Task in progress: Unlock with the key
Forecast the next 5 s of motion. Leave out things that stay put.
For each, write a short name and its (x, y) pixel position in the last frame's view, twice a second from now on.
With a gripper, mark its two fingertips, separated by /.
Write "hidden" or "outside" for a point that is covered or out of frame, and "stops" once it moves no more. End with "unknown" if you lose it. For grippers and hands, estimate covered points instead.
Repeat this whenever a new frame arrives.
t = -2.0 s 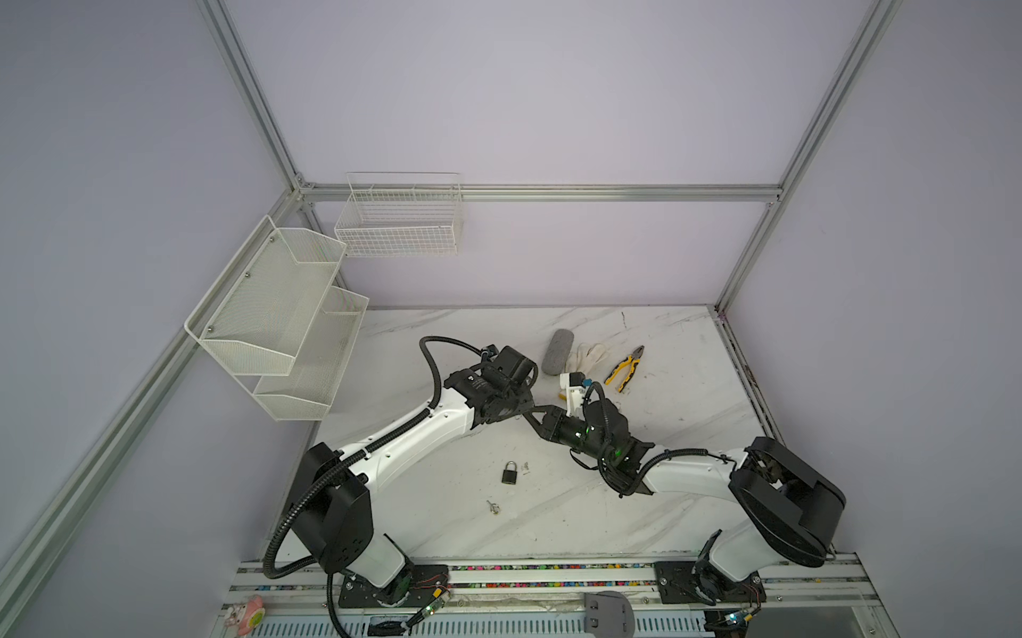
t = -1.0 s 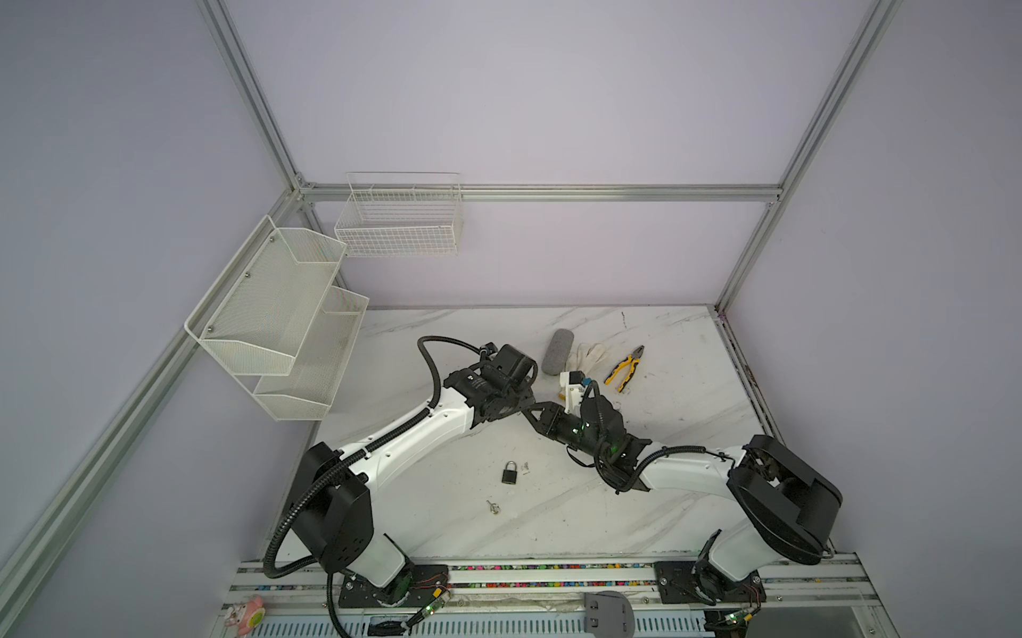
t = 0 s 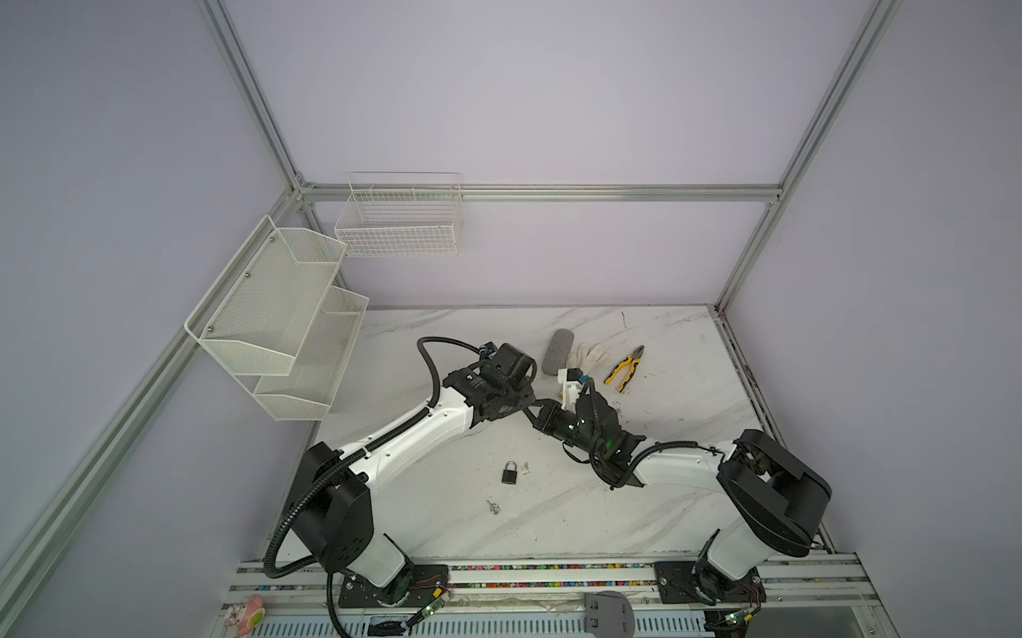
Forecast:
black padlock: hidden hidden hidden hidden hidden (501, 381) (494, 405) stops
robot's left gripper: (515, 399)/(527, 394) (514, 398)/(525, 391) (515, 395)/(524, 388) (515, 393)/(524, 386) (513, 391)/(523, 384) (492, 387)/(504, 385) (487, 409)/(499, 414) (491, 401)/(503, 407) stops
robot's right gripper: (521, 404)/(522, 404) (519, 402)/(520, 403) (519, 400)/(519, 401) (519, 398)/(519, 399) (518, 396)/(519, 398) (525, 392)/(539, 396) (503, 382)/(529, 377) (499, 385)/(527, 376) (502, 384)/(531, 374) (502, 390)/(530, 378) (510, 395)/(537, 383)

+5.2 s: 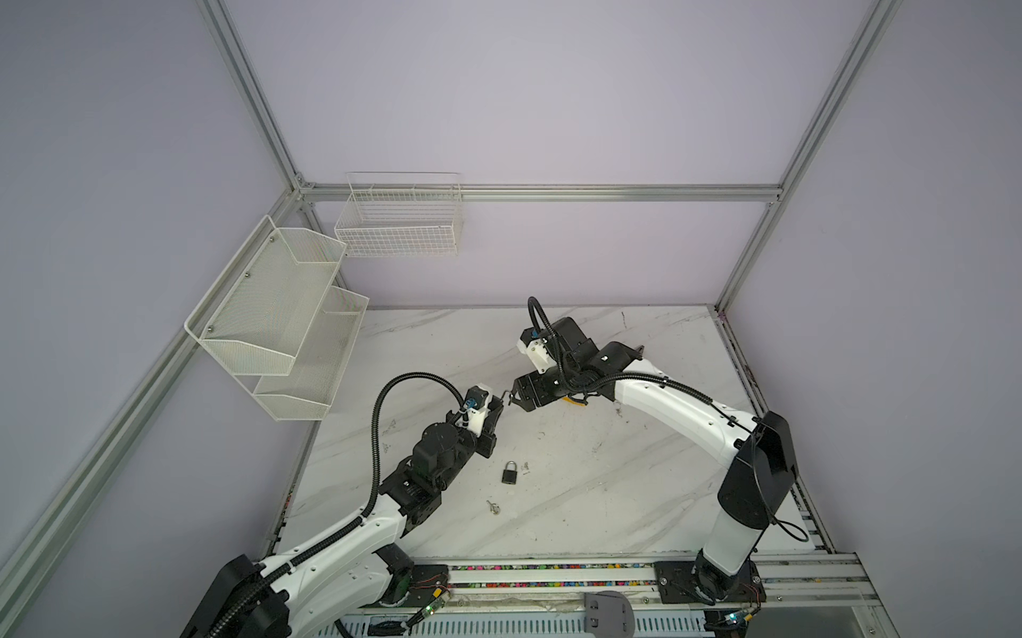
black padlock: (500, 402) (487, 419) hidden hidden hidden (477, 416) stops
robot's left gripper: (489, 400)/(501, 406) (473, 423)/(484, 427) (472, 414)/(483, 415) (472, 419)/(483, 419) (458, 419)/(489, 414) (433, 404)/(475, 391) (419, 428)/(460, 415) (415, 451)/(453, 433) (409, 459)/(445, 436) stops
robot's right gripper: (510, 399)/(537, 387) (535, 394)/(565, 386) (540, 387)/(570, 386) (542, 390)/(572, 391) (536, 398)/(567, 396) (505, 426)/(537, 417) (479, 487)/(513, 472) (484, 518)/(513, 503) (482, 511)/(503, 500) stops

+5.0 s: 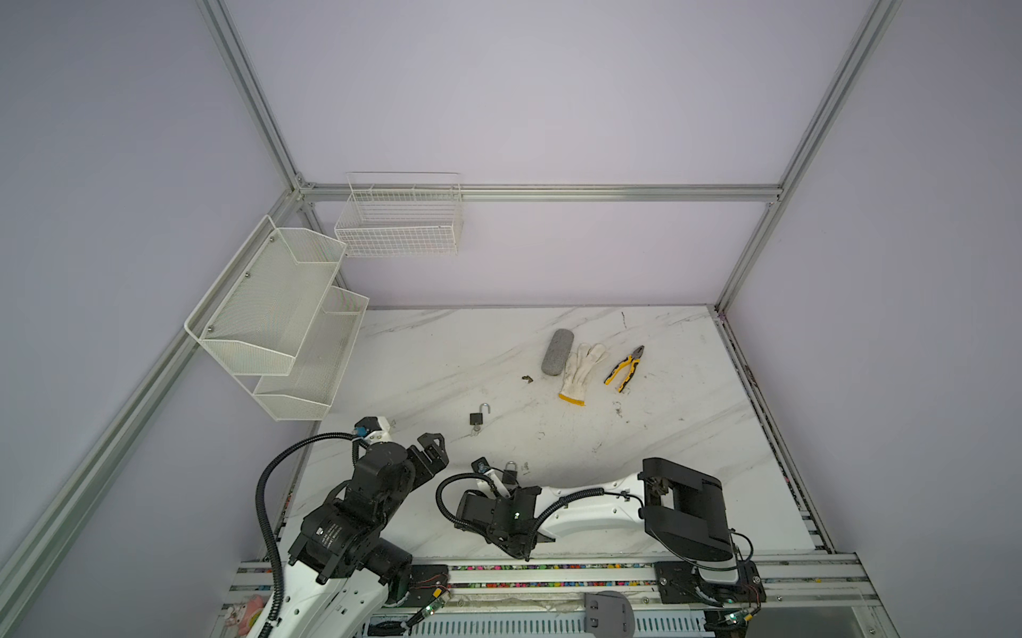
small silver keys on a ring: hidden hidden hidden hidden hidden hidden hidden hidden hidden (500, 464) (498, 427)
robot's left gripper: (407, 461)/(443, 437) (407, 461)/(443, 437) (409, 460)/(445, 436) (410, 460)/(445, 435) (411, 459)/(447, 435) (412, 459)/(448, 435) (414, 458)/(449, 434) (417, 456)/(452, 432) (419, 455)/(453, 430) (438, 441)/(461, 414) (463, 419)/(476, 397)
robot's right gripper: (490, 508)/(499, 502) (496, 507)/(501, 503) (499, 506)/(508, 501) (502, 507)/(510, 502) (499, 509)/(512, 503) (500, 511)/(512, 506) (502, 509)/(514, 504) (507, 505)/(513, 503) (514, 499)/(517, 498) (507, 450)/(509, 450) (503, 420)/(504, 420)

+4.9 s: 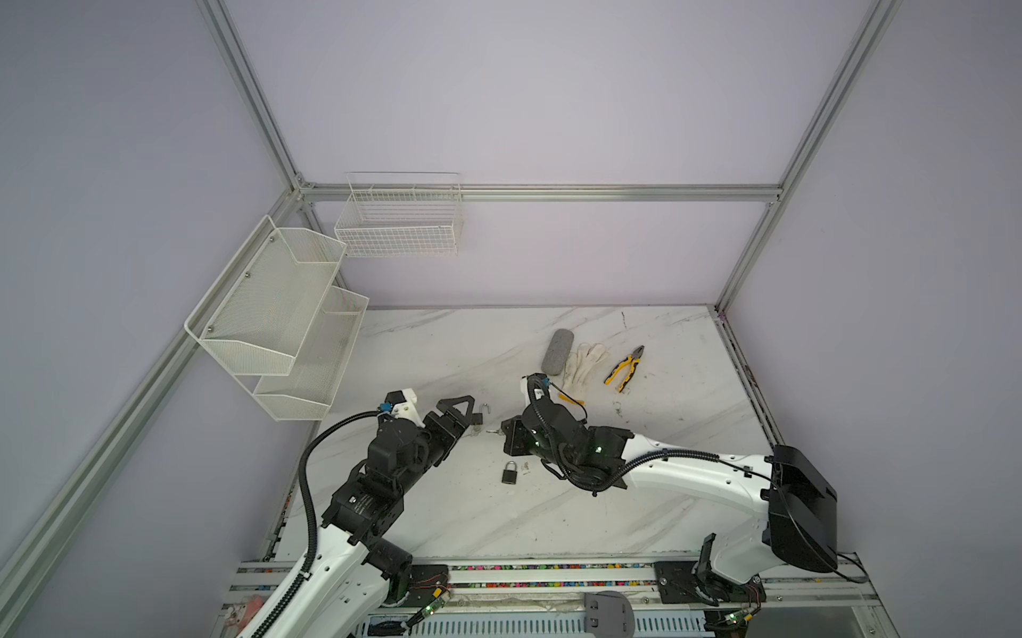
small silver keys on a ring: (498, 431) (495, 412) (493, 408) (492, 408) (495, 413) (517, 394) (528, 389) (532, 387) (532, 386) (532, 385) (545, 383)
robot's left gripper: (458, 422)/(473, 399) (480, 411)/(490, 396) (490, 403)/(494, 397) (490, 401)/(491, 400) (491, 404)/(492, 403) (516, 386)/(517, 387) (529, 381)/(530, 381) (533, 381)/(534, 382) (534, 381)/(535, 381) (533, 376)/(536, 380) (502, 375)/(527, 379)
robot's right gripper: (503, 424)/(505, 424) (499, 405)/(500, 405) (495, 402)/(497, 403) (496, 401)/(498, 402) (507, 384)/(520, 388) (534, 384)/(543, 380) (530, 397)/(535, 391) (530, 396)/(532, 392) (529, 394)/(530, 392) (530, 391)/(530, 390) (547, 386)/(547, 386)

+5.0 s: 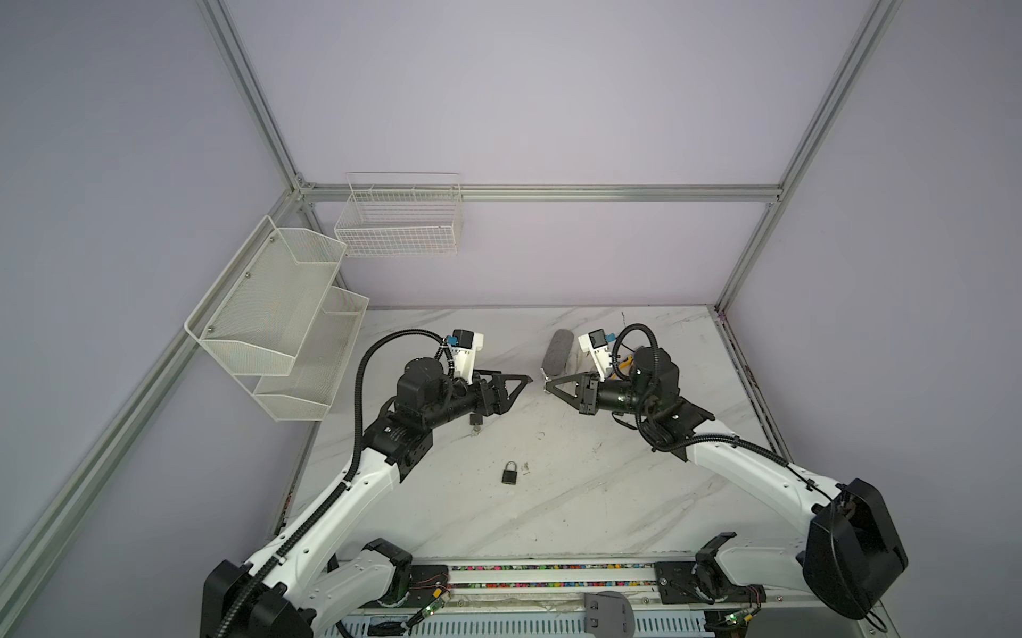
small silver keys on a ring: (545, 383) (560, 418) (557, 432) (557, 434) (556, 437) (556, 440) (556, 440) (556, 440) (552, 441) (533, 444) (507, 454)
robot's left gripper: (502, 375)/(527, 379) (493, 440)/(522, 438) (495, 474)/(528, 478) (498, 474)/(525, 477) (501, 476)/(523, 479) (504, 478)/(522, 479) (506, 477)/(521, 479) (507, 477)/(520, 478) (509, 460)/(521, 460) (495, 430)/(507, 425) (492, 436)/(503, 431)
robot's right gripper: (547, 386)/(547, 386) (562, 421)/(563, 421) (560, 439)/(561, 439) (558, 442)/(560, 442) (557, 441)/(559, 442) (556, 444)/(558, 445) (556, 445)/(557, 445) (556, 445)/(557, 445) (558, 443)/(559, 444) (531, 454)/(533, 455) (508, 459)/(509, 460)

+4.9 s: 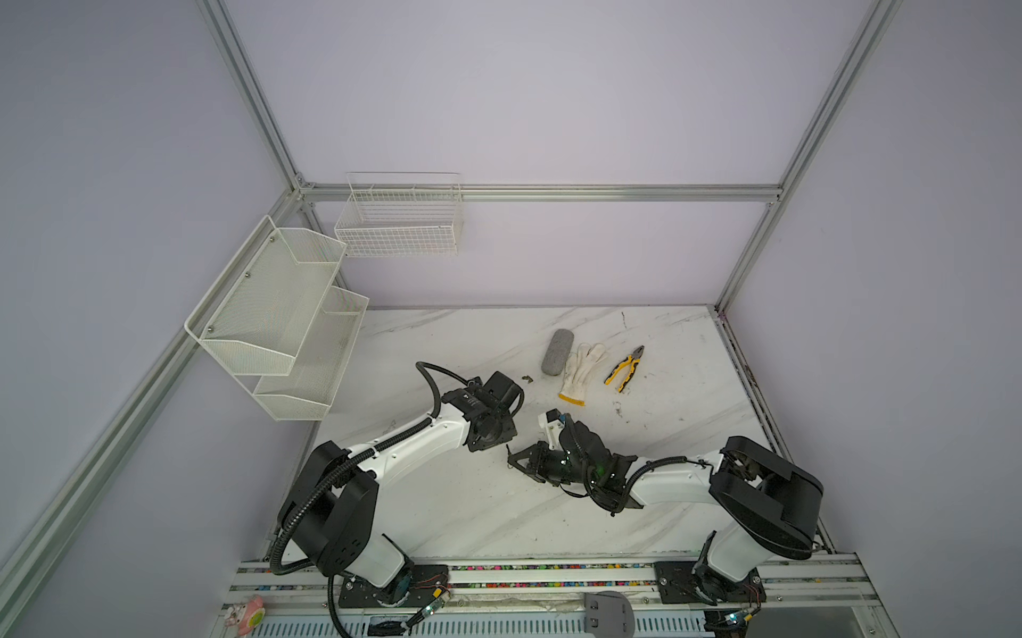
small silver keys on a ring: (508, 455) (504, 452) (501, 448) (502, 444) (504, 442) (505, 440) (506, 437) (510, 440) (511, 440) (506, 436) (505, 434)
robot's right gripper: (509, 461)/(510, 461) (503, 463)/(504, 464) (503, 456)/(504, 457) (502, 449)/(503, 450) (504, 446)/(505, 447) (504, 443)/(505, 443) (508, 437)/(509, 437) (510, 437)/(511, 438) (513, 444)/(517, 445) (506, 438)/(508, 439) (507, 436)/(507, 436)

